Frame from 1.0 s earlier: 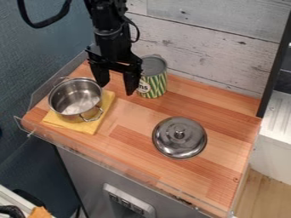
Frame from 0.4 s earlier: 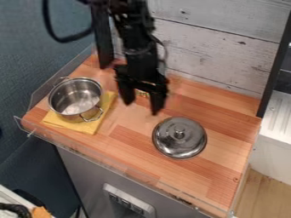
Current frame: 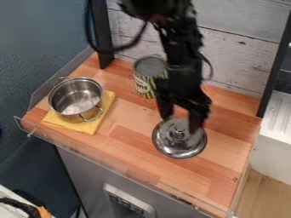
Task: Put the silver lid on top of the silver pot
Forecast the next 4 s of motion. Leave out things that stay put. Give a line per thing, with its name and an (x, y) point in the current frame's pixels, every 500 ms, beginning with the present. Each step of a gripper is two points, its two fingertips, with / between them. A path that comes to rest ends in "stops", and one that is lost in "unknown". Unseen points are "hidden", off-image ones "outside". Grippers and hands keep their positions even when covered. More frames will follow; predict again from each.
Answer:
silver lid: (180, 137) (180, 138) (181, 138) (150, 122) (119, 105) (82, 94) (75, 95) stops
black robot gripper: (166, 121)/(193, 133) (172, 136)/(193, 146) (173, 136)/(182, 141) (142, 121)/(151, 124) (111, 105)/(121, 107) (74, 94)/(84, 95) (66, 95)/(76, 95) (63, 93)/(79, 93) (58, 90)/(82, 91)

